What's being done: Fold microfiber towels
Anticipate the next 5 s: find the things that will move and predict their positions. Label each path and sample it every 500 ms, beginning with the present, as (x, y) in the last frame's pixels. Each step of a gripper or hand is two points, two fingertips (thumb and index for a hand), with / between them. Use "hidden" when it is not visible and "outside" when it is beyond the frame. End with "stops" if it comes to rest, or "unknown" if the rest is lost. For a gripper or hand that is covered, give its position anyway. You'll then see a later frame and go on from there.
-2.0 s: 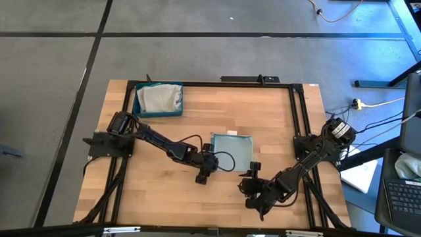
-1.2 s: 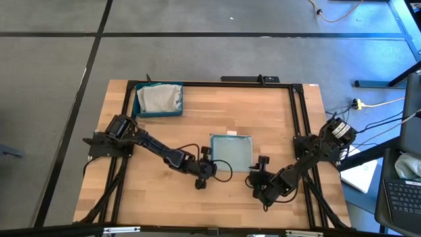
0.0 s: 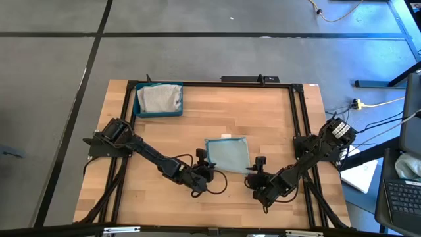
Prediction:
light blue microfiber towel: (228, 155) (225, 157) (223, 157) (219, 159) (199, 142) (178, 126) (171, 123) (165, 102) stops
small white tag: (226, 137) (219, 141) (218, 141) (215, 145) hidden hidden hidden hidden hidden hidden hidden
robot's left gripper: (216, 165)/(216, 166) (217, 164)/(217, 164) (217, 161)/(217, 161) (212, 158)/(212, 158) (187, 137)/(187, 137) (161, 115)/(161, 115) (154, 109)/(154, 109) (145, 92)/(145, 92) (139, 90)/(139, 90) (139, 90)/(139, 90) (156, 99)/(156, 99)
robot's right gripper: (246, 177)/(246, 169) (244, 175)/(245, 166) (238, 177)/(239, 169) (234, 172)/(234, 172) (218, 151)/(218, 150) (191, 126)/(191, 126) (183, 118)/(183, 117) (177, 92)/(177, 92) stops

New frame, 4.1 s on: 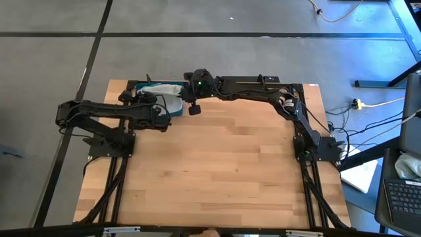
human hand: (191, 236)/(205, 231) (191, 232)/(204, 228) (190, 228)/(202, 224) (190, 225)/(201, 222) outside outside outside outside outside outside outside
robot's left gripper: (140, 92)/(140, 92) (140, 90)/(140, 90) (153, 101)/(153, 101) (142, 86)/(142, 86) (140, 86)/(143, 88) (150, 87)/(154, 91) (177, 102)/(180, 107) (177, 123)/(178, 128) (171, 130)/(172, 135) (167, 132)/(167, 137) (164, 139)/(163, 144)
robot's right gripper: (177, 95)/(177, 94) (179, 91)/(179, 90) (179, 92)/(179, 92) (178, 90)/(178, 89) (179, 91)/(178, 87) (182, 87)/(182, 82) (201, 105)/(200, 100) (229, 115)/(229, 114) (247, 127)/(247, 126) (254, 135)/(254, 134) (254, 137)/(254, 136)

